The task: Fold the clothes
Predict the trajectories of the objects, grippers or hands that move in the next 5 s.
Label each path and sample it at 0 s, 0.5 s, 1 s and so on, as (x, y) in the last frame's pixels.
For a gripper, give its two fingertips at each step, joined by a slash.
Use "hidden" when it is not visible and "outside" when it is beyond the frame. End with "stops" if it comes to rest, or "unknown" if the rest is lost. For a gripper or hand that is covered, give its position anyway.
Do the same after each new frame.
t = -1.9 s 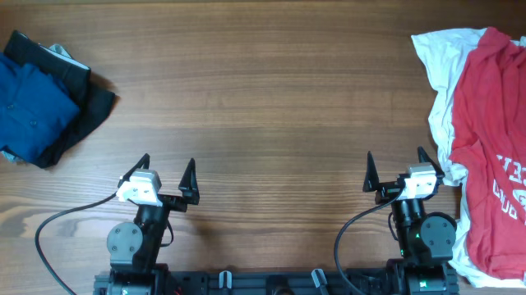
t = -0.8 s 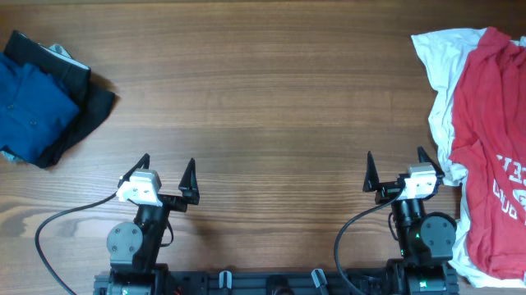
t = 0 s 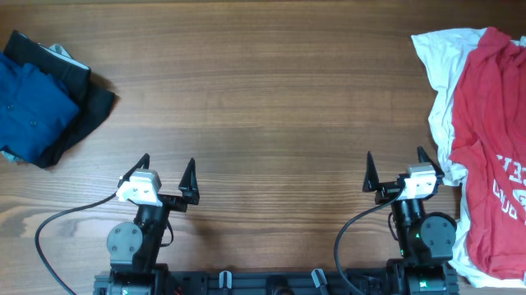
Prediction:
red soccer T-shirt: (495, 150) (495, 150) (495, 150) (495, 150) (495, 150) (495, 150) (495, 150) (495, 150) (495, 150) (495, 148) (486, 136)
robot's left gripper: (149, 155)/(191, 160) (150, 156)/(190, 159) (151, 145)/(192, 147) (160, 134)/(199, 133) (161, 137)/(200, 135) stops
robot's right gripper: (370, 153)/(416, 148) (367, 156)/(407, 156) (376, 144)/(419, 148) (405, 120)/(451, 131) (464, 130)/(499, 154) (451, 148)/(480, 163) (452, 156)/(480, 170) (458, 161)/(478, 171) (467, 160)/(473, 163) (476, 148)/(477, 149) (472, 105)/(472, 106)

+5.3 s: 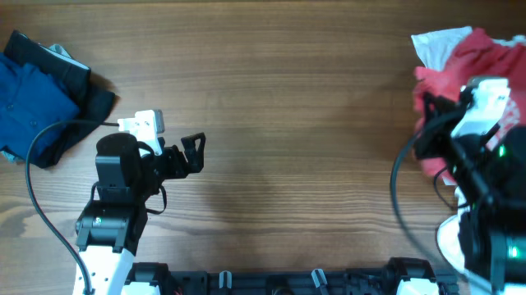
red soccer T-shirt: (481, 129) (450, 129) (395, 137) (393, 137) (393, 137) (393, 137) (371, 132) (282, 113) (277, 111) (275, 110) (269, 110)
white garment: (477, 149) (474, 151) (468, 153) (468, 153) (468, 153) (468, 153) (464, 155) (445, 161) stops
robot's left gripper: (165, 139)/(202, 136) (165, 139)/(202, 136) (165, 139)/(202, 136) (166, 136)/(203, 134) (220, 148)/(251, 139) (258, 152)/(278, 141) (244, 117)/(244, 117) (149, 83)/(174, 60) (238, 156)/(270, 145) (242, 189)/(275, 174) (260, 187)/(261, 187)
robot's right gripper: (425, 94)/(425, 94) (306, 107)/(306, 107) (237, 109)/(238, 109) (273, 86)/(312, 73) (378, 105)/(426, 109) (377, 111)/(424, 115) (378, 113)/(425, 117) (378, 117)/(426, 122) (388, 118)/(433, 127) (395, 136)/(436, 148) (393, 139)/(434, 151)

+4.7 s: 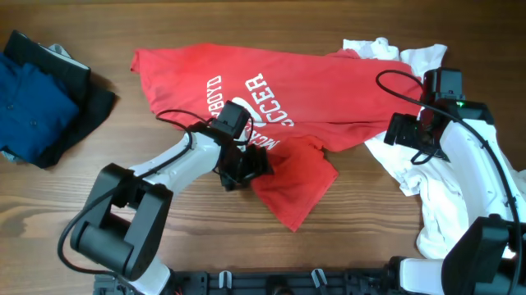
red soccer T-shirt: (275, 110) (265, 110) (255, 110) (258, 109) stops
white garment: (445, 161) (445, 161) (445, 161) (451, 161) (467, 167) (478, 170) (478, 170) (483, 183) (486, 195) stops
robot's left gripper: (250, 185)/(273, 175) (229, 179)/(229, 179) (171, 161)/(171, 161) (179, 161)/(179, 161) (179, 161)/(179, 161) (179, 161)/(179, 161) (179, 161)/(179, 161) (179, 160)/(179, 160) (179, 159)/(179, 159) (178, 159)/(178, 159) (174, 159)/(175, 159)
robot's right gripper: (394, 137)/(434, 149) (393, 140)/(431, 150) (391, 156)/(400, 158) (396, 139)/(404, 141) (493, 161)/(497, 169) (435, 95)/(446, 104) (418, 105)/(422, 107) (460, 103)/(465, 106) (501, 112)/(513, 126) (454, 69)/(475, 82) (394, 135)/(415, 145)

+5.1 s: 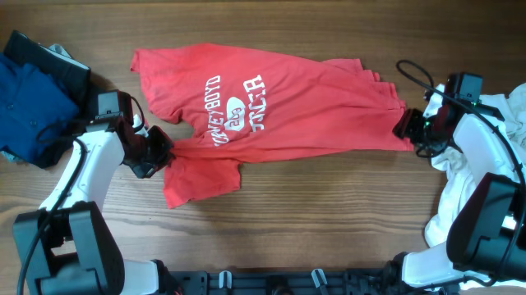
red soccer T-shirt: (261, 110) (261, 110) (262, 112) (264, 121) (266, 130) stops
robot's right gripper: (395, 130)/(415, 140) (391, 100)/(411, 109) (390, 109)/(390, 109) (413, 116)/(413, 116) (408, 138)/(408, 138) (364, 109)/(383, 134) (412, 128)/(442, 154) (399, 154)/(428, 178) (395, 156)/(414, 171) (397, 153)/(409, 164) (397, 161)/(411, 173)

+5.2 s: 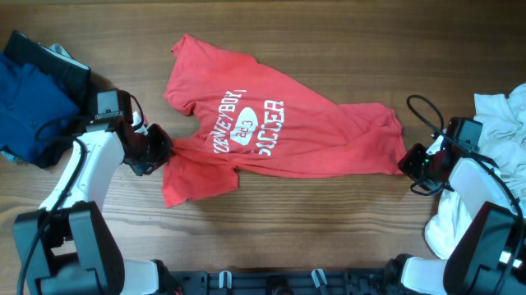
red soccer T-shirt: (263, 129) (262, 127) (261, 124) (293, 129) (321, 133) (302, 113) (285, 54) (289, 76) (293, 97) (295, 110) (294, 108)
robot's left gripper: (172, 157)/(174, 155) (172, 157)/(174, 155) (170, 151)/(170, 151) (146, 123)/(146, 123) (123, 102)/(123, 102) (149, 41)/(149, 41) outside (195, 77)/(195, 77) (208, 173)/(208, 173) (161, 184)/(161, 184) (161, 154)/(161, 154)
robot's right gripper: (401, 165)/(411, 174) (402, 172)/(403, 173) (414, 150)/(415, 150) (485, 118)/(485, 118) outside (472, 51)/(472, 51) outside (471, 59)/(471, 59) (434, 146)/(434, 146) (445, 177)/(446, 177) (442, 165)/(442, 165)

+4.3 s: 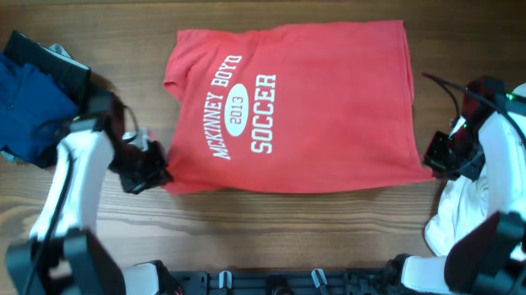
robot's left gripper: (172, 181)/(172, 181) (160, 181)/(160, 181) (170, 133)/(170, 133) (178, 121)/(178, 121) (177, 117)/(177, 117) (175, 121)/(175, 120) (170, 132)/(182, 122) (199, 148)/(214, 140) (214, 145)/(232, 143) (219, 144)/(239, 143) (223, 142)/(242, 144)
robot's right gripper: (436, 175)/(437, 175) (447, 178)/(447, 178) (433, 141)/(433, 141) (431, 120)/(432, 120) (427, 122)/(427, 122) (412, 103)/(412, 103) (405, 120)/(420, 126) (392, 158)/(398, 161) (395, 136)/(396, 137) (385, 146)/(385, 146) (385, 146)/(386, 146)

